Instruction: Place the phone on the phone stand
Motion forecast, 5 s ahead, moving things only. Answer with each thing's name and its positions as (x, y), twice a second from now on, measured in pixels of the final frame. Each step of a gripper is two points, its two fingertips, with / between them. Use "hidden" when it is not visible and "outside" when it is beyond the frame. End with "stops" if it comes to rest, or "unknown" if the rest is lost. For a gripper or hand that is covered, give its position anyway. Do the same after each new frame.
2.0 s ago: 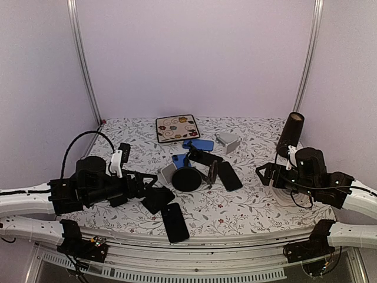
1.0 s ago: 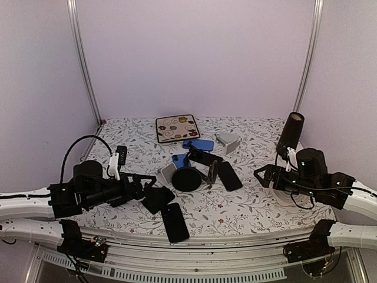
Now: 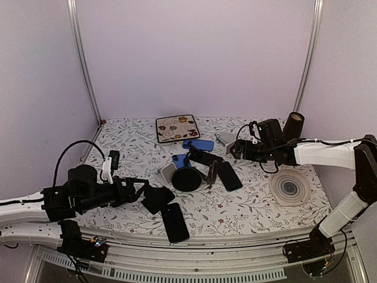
white phone stand: (227, 142) (227, 142) (227, 142) (227, 142) (225, 144) (224, 144) (224, 144) (224, 145) (228, 150) (245, 157) (251, 160)
robot's left gripper: (134, 183)/(149, 183) (131, 184)/(146, 185) (128, 184)/(143, 185) (125, 184)/(141, 184) (125, 183)/(140, 184) (125, 183)/(140, 184) (125, 183)/(140, 183) (124, 183)/(139, 183) (124, 183)/(139, 183) (126, 184)/(141, 184) (127, 184)/(142, 184)
robot's right gripper: (232, 149)/(250, 153) (231, 134)/(247, 135) (227, 135)/(241, 135) (223, 138)/(235, 139) (219, 142)/(232, 142) (220, 135)/(234, 135) (226, 136)/(236, 136) (228, 141)/(233, 141) (236, 145)/(237, 145) (254, 155)/(255, 156) (259, 158)/(260, 158)

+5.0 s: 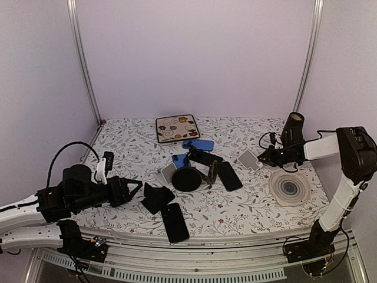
white phone stand: (251, 160) (252, 161) (254, 162) (254, 163) (254, 163) (254, 163) (254, 163) (256, 163) (259, 161) stops
robot's left gripper: (127, 184)/(142, 184) (128, 184)/(142, 184) (128, 184)/(143, 184) (129, 185)/(145, 185) (128, 183)/(144, 183) (127, 182)/(143, 182) (125, 181)/(141, 182) (123, 182)/(139, 183) (122, 184)/(139, 187) (123, 181)/(139, 185) (122, 177)/(138, 183)
robot's right gripper: (259, 158)/(260, 159) (257, 158)/(261, 160) (259, 160)/(266, 163) (264, 152)/(275, 157) (268, 148)/(280, 153) (247, 173)/(253, 174) (244, 179)/(249, 180) (253, 173)/(256, 175) (261, 170)/(265, 171) (261, 166)/(266, 168) (257, 169)/(262, 170)

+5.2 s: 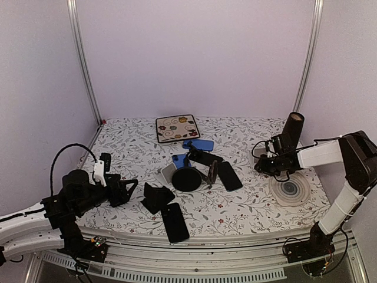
robot's left gripper: (121, 177)/(138, 182) (121, 177)/(138, 182) (122, 178)/(138, 183) (122, 178)/(139, 183) (122, 178)/(139, 183) (122, 178)/(139, 183) (130, 172)/(146, 177) (145, 165)/(163, 167) (162, 168)/(180, 171) (186, 171)/(204, 176) (203, 180)/(218, 183)
robot's right gripper: (255, 167)/(260, 168) (254, 162)/(259, 163) (237, 166)/(249, 166) (220, 170)/(238, 165) (216, 172)/(233, 166) (216, 171)/(232, 165) (218, 173)/(232, 167) (221, 174)/(235, 170) (223, 169)/(237, 166) (219, 159)/(234, 158) (210, 162)/(225, 162)

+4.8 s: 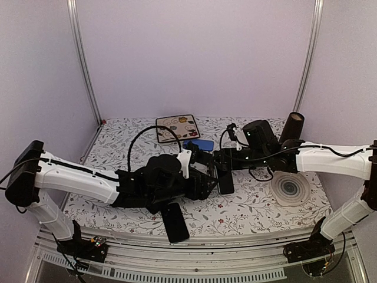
black phone: (224, 175) (221, 175) (222, 176) (225, 179) (227, 182) (229, 183) (229, 183) (230, 183) (236, 183) (251, 171) (263, 157)
robot's left gripper: (201, 177)/(217, 181) (207, 183)/(220, 185) (221, 186)/(222, 186) (223, 189)/(224, 189) (224, 195)/(225, 195) (224, 194)/(225, 194) (224, 192)/(225, 193) (225, 192)/(226, 193) (221, 187)/(234, 194) (204, 185)/(224, 195) (164, 178)/(184, 185)
robot's right gripper: (212, 161)/(227, 160) (208, 162)/(224, 162) (212, 161)/(227, 162) (217, 164)/(233, 164) (224, 164)/(242, 165) (223, 164)/(241, 167) (223, 163)/(237, 167) (223, 163)/(237, 167) (228, 167)/(242, 170) (245, 155)/(260, 157) (255, 144)/(270, 144)

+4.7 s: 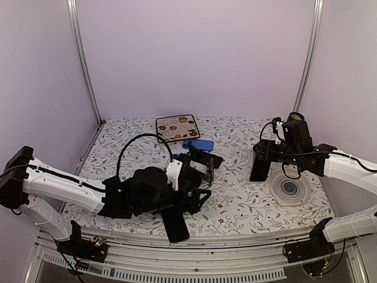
black phone: (262, 162) (265, 152) (262, 150) stops
robot's left gripper: (190, 183)/(210, 192) (141, 177)/(162, 182) (118, 180)/(139, 184) (115, 179)/(135, 182) (115, 179)/(136, 183) (115, 179)/(136, 183) (115, 179)/(136, 183) (115, 180)/(136, 183) (115, 179)/(136, 183) (115, 180)/(136, 184) (120, 180)/(141, 185)
robot's right gripper: (254, 148)/(269, 150) (257, 140)/(273, 139) (255, 137)/(270, 137) (253, 139)/(268, 139) (254, 139)/(269, 139) (254, 139)/(269, 139) (254, 139)/(269, 139) (254, 139)/(269, 139) (252, 140)/(271, 140) (252, 133)/(272, 134) (250, 129)/(269, 131)

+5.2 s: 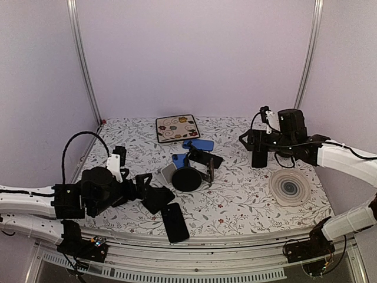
dark gray phone stand with round base: (208, 173) (208, 173) (208, 173) (208, 173) (206, 171) (211, 174) (218, 179) (228, 192) (233, 193) (236, 195) (237, 198)
robot's left gripper: (130, 171)/(152, 176) (141, 172)/(163, 175) (130, 174)/(151, 176) (115, 181)/(136, 183) (114, 178)/(136, 181) (110, 174)/(132, 176) (111, 174)/(132, 177) (112, 176)/(134, 178) stops
robot's right gripper: (239, 138)/(258, 139) (212, 168)/(230, 166) (205, 169)/(218, 170) (206, 171)/(215, 171) (208, 169)/(212, 169) (214, 174)/(217, 174) (224, 179)/(226, 179) (234, 191)/(235, 192) (236, 192)/(240, 193) (242, 191)/(248, 193) (248, 187)/(257, 189)

